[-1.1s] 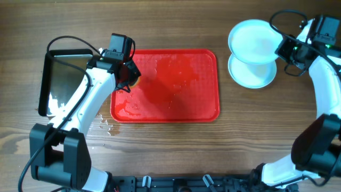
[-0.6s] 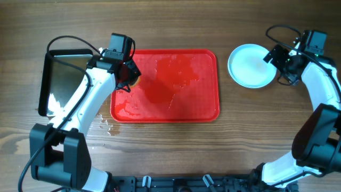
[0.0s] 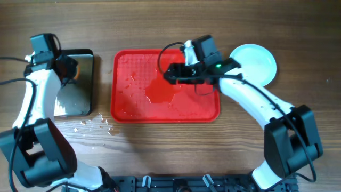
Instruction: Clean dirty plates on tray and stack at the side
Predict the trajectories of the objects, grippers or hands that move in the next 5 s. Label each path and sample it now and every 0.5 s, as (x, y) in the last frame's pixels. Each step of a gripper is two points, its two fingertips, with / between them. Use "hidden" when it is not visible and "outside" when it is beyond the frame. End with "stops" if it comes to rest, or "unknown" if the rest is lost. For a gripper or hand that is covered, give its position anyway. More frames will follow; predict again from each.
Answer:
green and orange sponge: (72, 71) (66, 87) stops
robot's left gripper: (67, 69)/(68, 67) (55, 76)/(69, 53) (56, 78)/(70, 53) (56, 78)/(71, 53) (56, 78)/(71, 53) (56, 78)/(71, 53) (59, 83)/(74, 59) (88, 97)/(113, 93) (90, 103)/(117, 103) (91, 103)/(120, 105) (88, 103)/(118, 104)
robot's right gripper: (164, 75)/(181, 76) (179, 69)/(198, 69) (202, 101)/(230, 104) (227, 81)/(251, 78) (251, 96)/(275, 98) (250, 97)/(280, 97) stops

